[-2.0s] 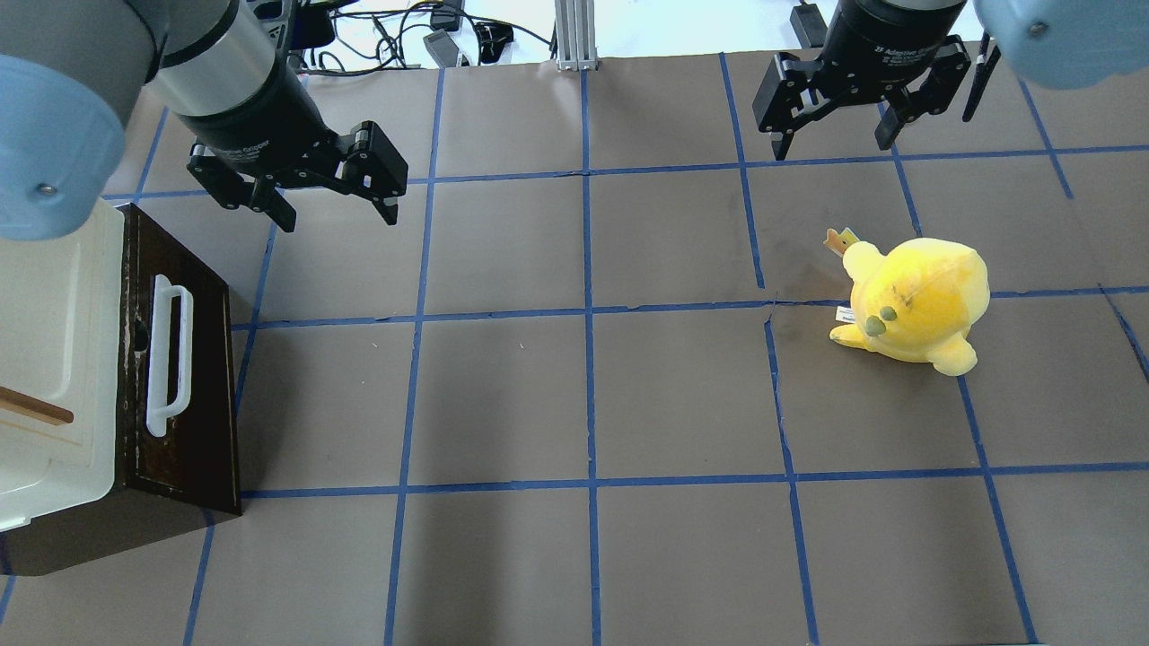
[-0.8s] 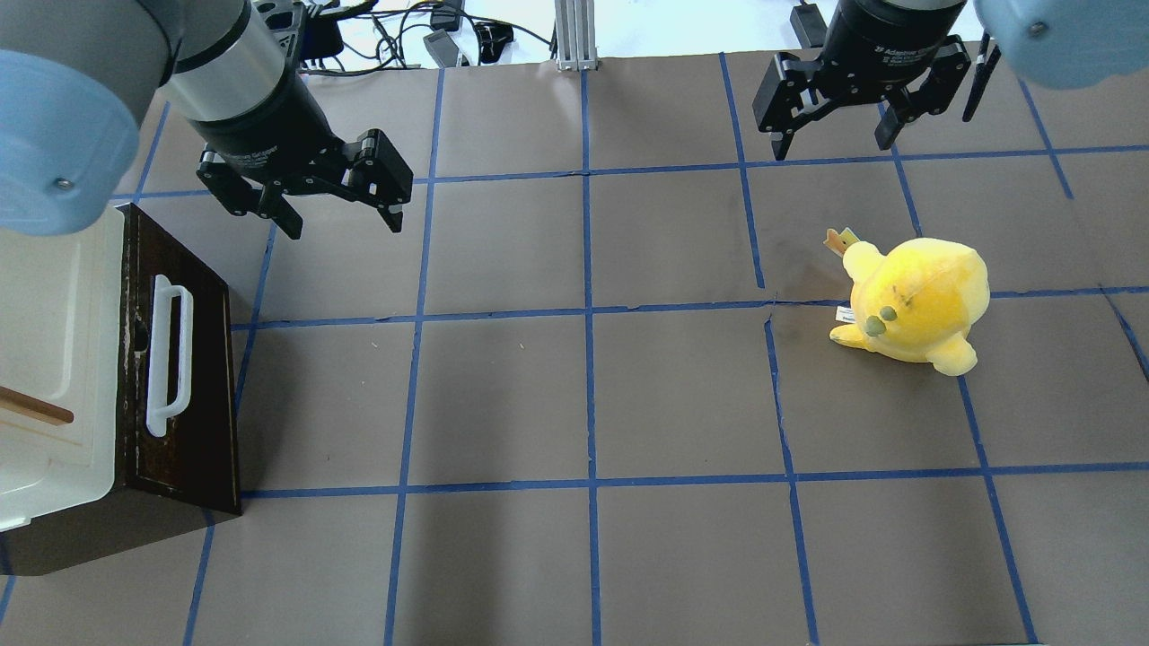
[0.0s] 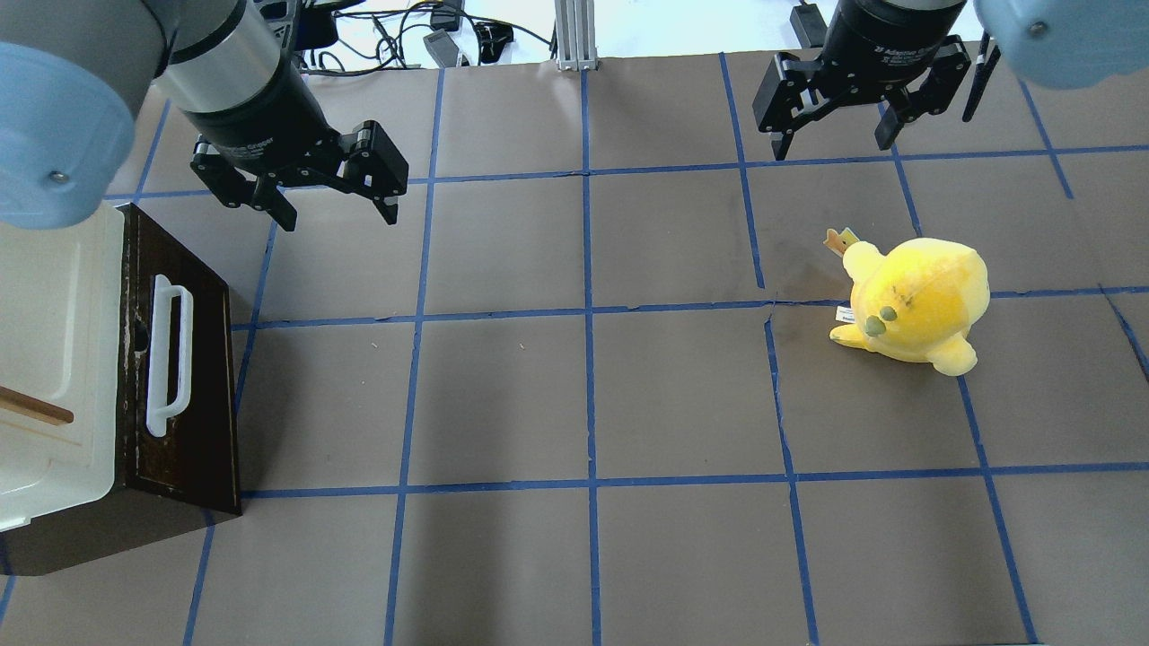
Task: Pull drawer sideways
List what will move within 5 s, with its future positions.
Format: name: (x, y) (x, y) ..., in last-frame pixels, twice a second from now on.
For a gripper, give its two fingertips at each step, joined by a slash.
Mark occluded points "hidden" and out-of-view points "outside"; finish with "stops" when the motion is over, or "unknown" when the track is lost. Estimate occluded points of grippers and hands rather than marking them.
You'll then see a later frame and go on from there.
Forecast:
robot's left gripper: (299, 225)/(390, 216) (304, 244)/(395, 235) (252, 252)/(338, 270) (208, 314)/(282, 342) (185, 339)/(255, 366) (160, 342)/(229, 370) (161, 336)/(216, 363) (167, 336)/(214, 363) (158, 339)/(200, 365) (161, 347)/(197, 369) (168, 356)/(183, 365)

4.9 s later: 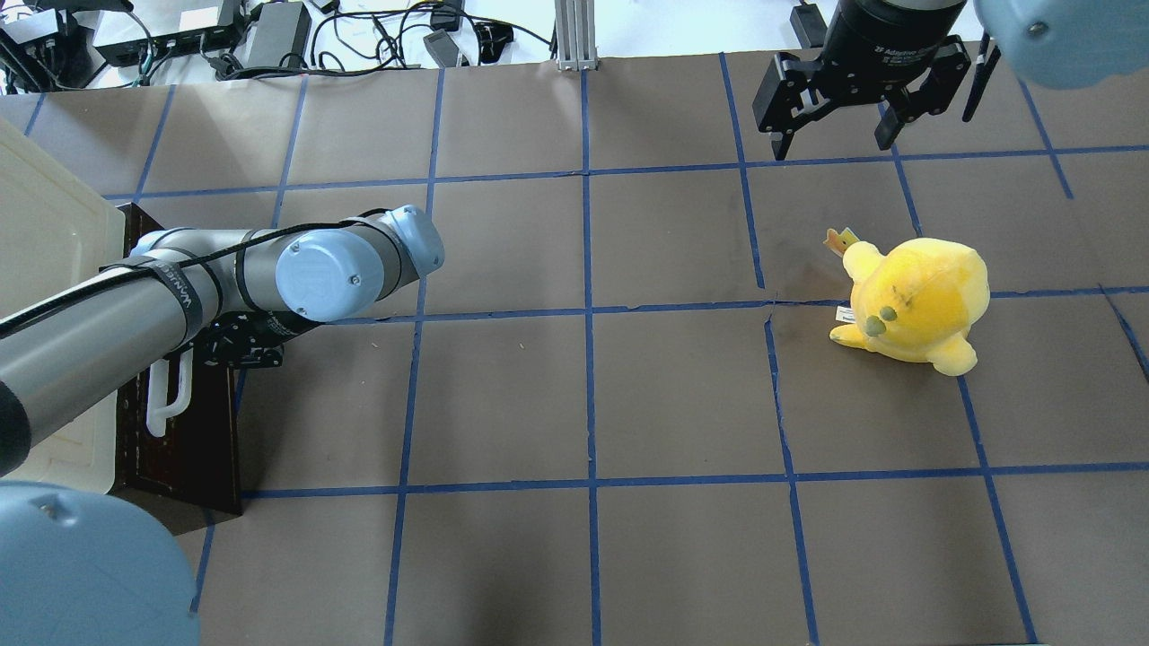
dark wooden drawer with white handle: (158, 353) (158, 353) (158, 353) (158, 353) (162, 353) (166, 352) (170, 352) (173, 352) (175, 351) (181, 350) (188, 348)
robot's left gripper: (167, 355)/(185, 366) (167, 355)/(181, 364) (168, 358)/(182, 367) (170, 357)/(184, 366) (178, 352)/(191, 362) (190, 346)/(204, 356) (199, 343)/(212, 353) (204, 342)/(217, 352) (207, 340)/(220, 350) (222, 333)/(235, 342) (234, 331)/(246, 341)

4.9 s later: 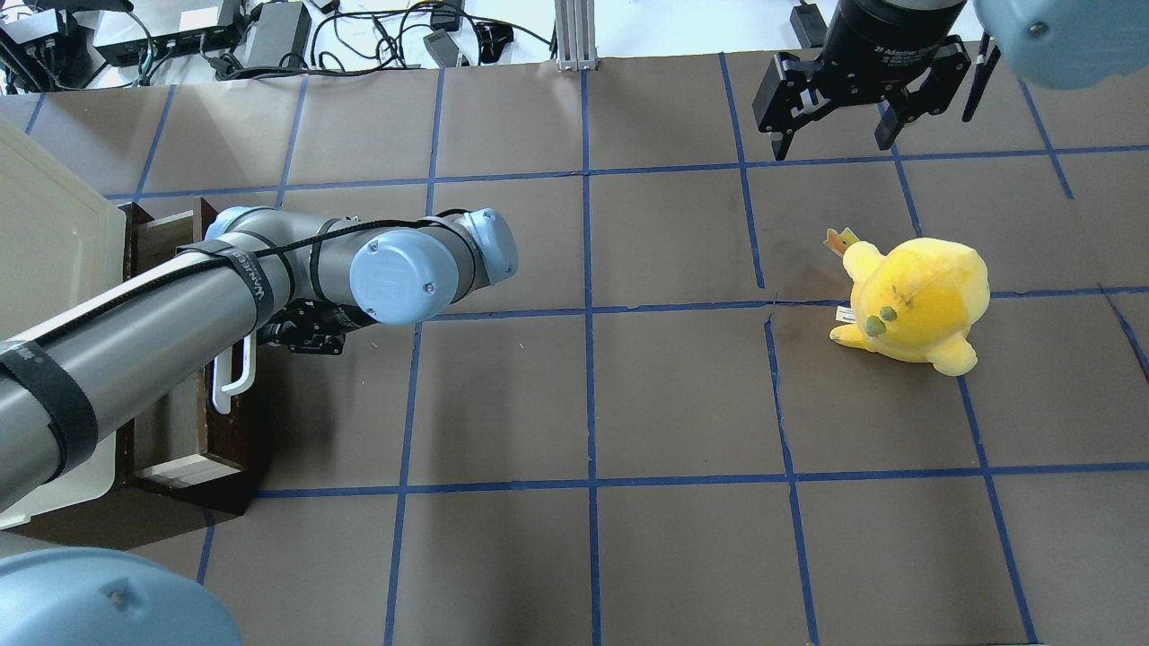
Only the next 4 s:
robot's left gripper: (232, 332)/(244, 341) (242, 331)/(254, 341) (248, 331)/(260, 342) (244, 324)/(266, 343) (237, 299)/(297, 340) (248, 268)/(337, 301) (262, 266)/(360, 274) (285, 207)/(377, 197) (287, 196)/(379, 185)

